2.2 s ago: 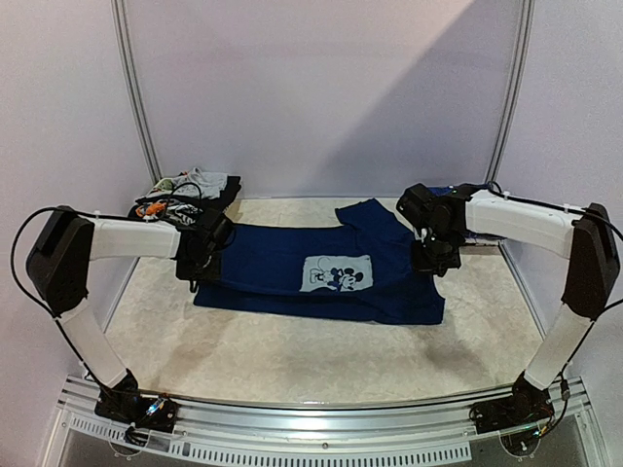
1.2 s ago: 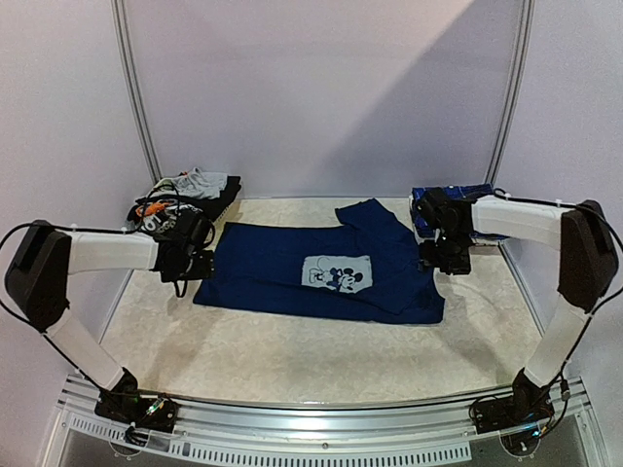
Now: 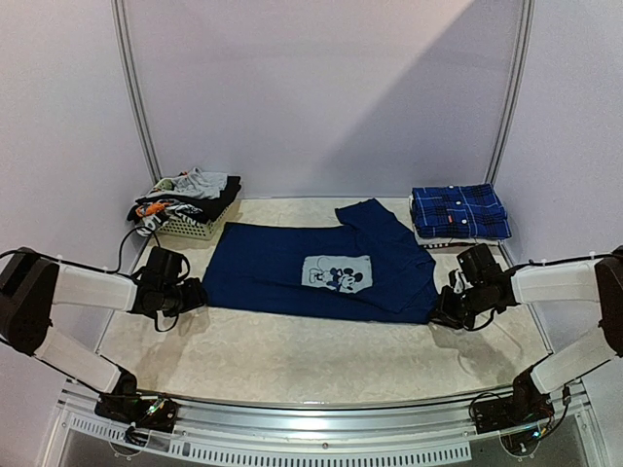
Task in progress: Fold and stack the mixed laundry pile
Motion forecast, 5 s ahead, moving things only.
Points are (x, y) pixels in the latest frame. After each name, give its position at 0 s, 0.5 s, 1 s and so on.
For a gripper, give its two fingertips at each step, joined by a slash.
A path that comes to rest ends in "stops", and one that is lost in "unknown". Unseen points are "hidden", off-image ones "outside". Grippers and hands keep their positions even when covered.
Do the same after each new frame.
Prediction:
navy Mickey Mouse T-shirt: (328, 270) (328, 270) (324, 250) (328, 279) (331, 292) (332, 301) (333, 304) stops
robot's left gripper: (187, 302)/(206, 295) (202, 295)/(202, 295) (193, 246)/(193, 246) (184, 308)/(184, 308) (184, 320)/(184, 320) (180, 331)/(182, 330) (161, 326)/(178, 318) (214, 295)/(228, 294) (244, 300)/(256, 300) (240, 303)/(252, 303) (231, 281)/(247, 282)
robot's right gripper: (429, 316)/(436, 320) (432, 317)/(432, 317) (429, 242)/(430, 243) (450, 317)/(451, 317) (458, 337)/(458, 337) (459, 342)/(463, 344) (460, 324)/(485, 340) (425, 292)/(447, 303) (398, 302)/(412, 307) (400, 300)/(418, 305) (381, 222)/(411, 227)

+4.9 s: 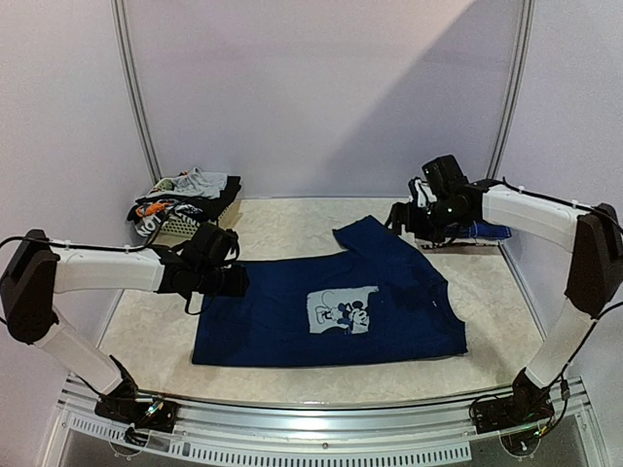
robot's left gripper: (233, 283)/(249, 283) (226, 284)/(242, 285) (231, 284)/(247, 285) (236, 284)/(252, 285) (238, 284)/(253, 285) (234, 282)/(249, 283) (209, 265)/(224, 263) (202, 266)/(213, 264) (210, 259)/(216, 258) (216, 258)/(216, 258) (212, 249)/(212, 249)
robot's right gripper: (385, 229)/(415, 236) (370, 195)/(394, 199) (365, 201)/(381, 208) (367, 205)/(378, 214) (363, 214)/(370, 219) (366, 220)/(367, 220) (362, 212)/(362, 212) (360, 207)/(360, 207) (360, 203)/(360, 204) (360, 204)/(361, 204) (368, 199)/(368, 199)

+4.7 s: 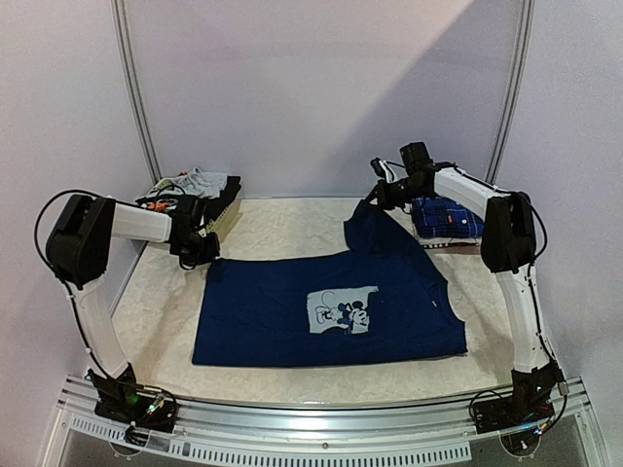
navy Mickey Mouse T-shirt: (336, 305) (336, 306) (335, 310) (334, 315) (333, 319) stops
robot's left gripper: (214, 258)/(214, 258) (211, 253)/(211, 253) (207, 264)/(207, 264) (203, 270)/(203, 270) (202, 280)/(202, 280) (203, 292)/(203, 292) (202, 297)/(202, 297) (194, 305)/(201, 303) (201, 280)/(213, 279) (242, 286)/(251, 287) (246, 294)/(255, 295)
robot's right gripper: (363, 205)/(363, 205) (367, 210)/(367, 210) (383, 231)/(384, 231) (401, 243)/(402, 243) (414, 247)/(414, 247) (423, 273)/(424, 273) (433, 290)/(436, 290) (430, 307)/(434, 308) (418, 273)/(431, 276) (392, 289)/(405, 292) (393, 297)/(401, 297)

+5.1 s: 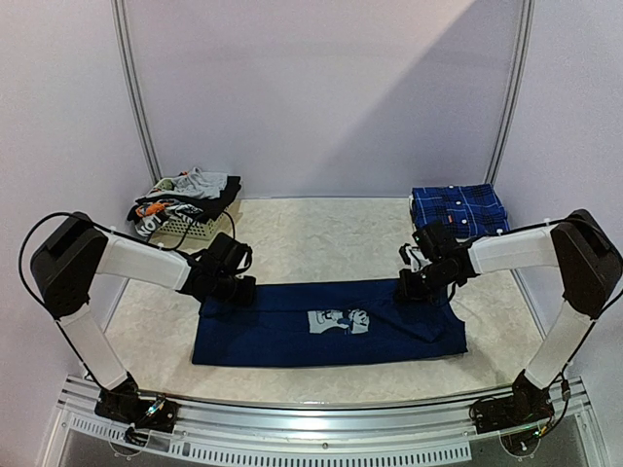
navy Mickey Mouse T-shirt: (330, 322) (330, 322) (330, 322) (330, 322) (330, 322) (330, 322) (324, 320) (312, 316) (303, 312) (322, 311) (340, 310)
robot's left gripper: (247, 294)/(256, 295) (249, 296)/(257, 297) (251, 296)/(258, 296) (253, 296)/(261, 297) (264, 279)/(273, 281) (273, 288)/(282, 291) (274, 289)/(282, 291) (256, 304)/(264, 306) (257, 321)/(266, 322) (329, 336)/(337, 336) (293, 325)/(318, 331)
robot's right gripper: (394, 298)/(398, 298) (391, 307)/(391, 307) (375, 325)/(376, 325) (363, 346)/(376, 341) (373, 318)/(394, 316) (398, 327)/(417, 326) (405, 303)/(423, 302) (380, 284)/(397, 283) (340, 251)/(355, 251) (335, 234)/(347, 237) (329, 231)/(342, 233)

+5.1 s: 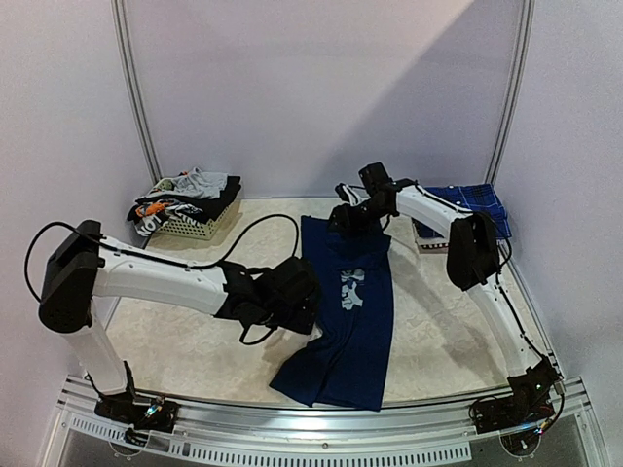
navy Mickey Mouse T-shirt: (346, 309) (346, 309) (346, 309) (344, 309) (333, 306) (303, 295) (302, 295) (302, 295) (304, 297) (309, 301) (310, 303)
robot's left gripper: (286, 307)/(313, 316) (288, 256)/(307, 261) (294, 256)/(307, 259) (308, 260)/(308, 260) (287, 248)/(287, 248) (268, 241)/(272, 241) (234, 231)/(260, 231) (220, 266)/(248, 271) (218, 286)/(246, 293) (222, 329)/(249, 341) (232, 371)/(256, 385)
robot's right gripper: (325, 229)/(340, 231) (341, 194)/(365, 194) (375, 227)/(403, 227) (390, 230)/(419, 229) (390, 237)/(419, 236) (374, 262)/(405, 257) (348, 334)/(379, 326) (335, 386)/(353, 379) (341, 389)/(341, 389) (358, 397)/(358, 397) (356, 399)/(356, 399)

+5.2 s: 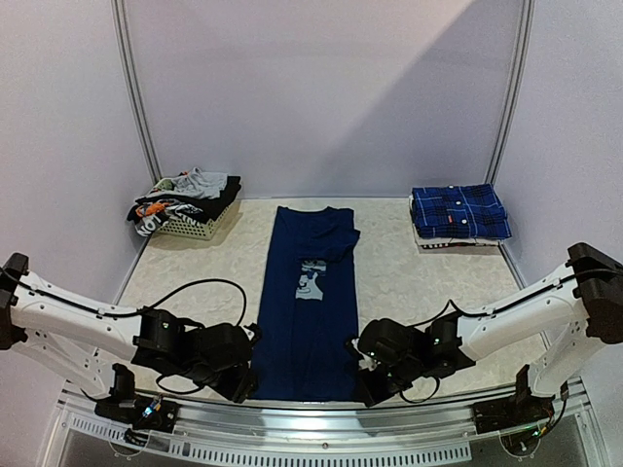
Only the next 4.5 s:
navy Mickey Mouse T-shirt: (311, 304) (311, 304) (311, 304) (312, 305) (312, 300) (312, 284) (312, 273) (312, 269) stops
robot's left gripper: (236, 378)/(257, 390) (241, 386)/(259, 396) (248, 390)/(257, 395) (253, 393)/(253, 394) (260, 369)/(260, 369) (259, 324)/(259, 324) (263, 276)/(263, 276) (267, 255)/(267, 255) (271, 252)/(271, 252) (272, 254)/(272, 254)
robot's right gripper: (354, 400)/(355, 400) (353, 401)/(353, 401) (353, 401)/(353, 401) (356, 401)/(356, 401) (368, 387)/(368, 387) (367, 332)/(367, 332) (367, 285)/(367, 285) (365, 256)/(365, 256) (362, 258)/(362, 258) (359, 258)/(359, 258)

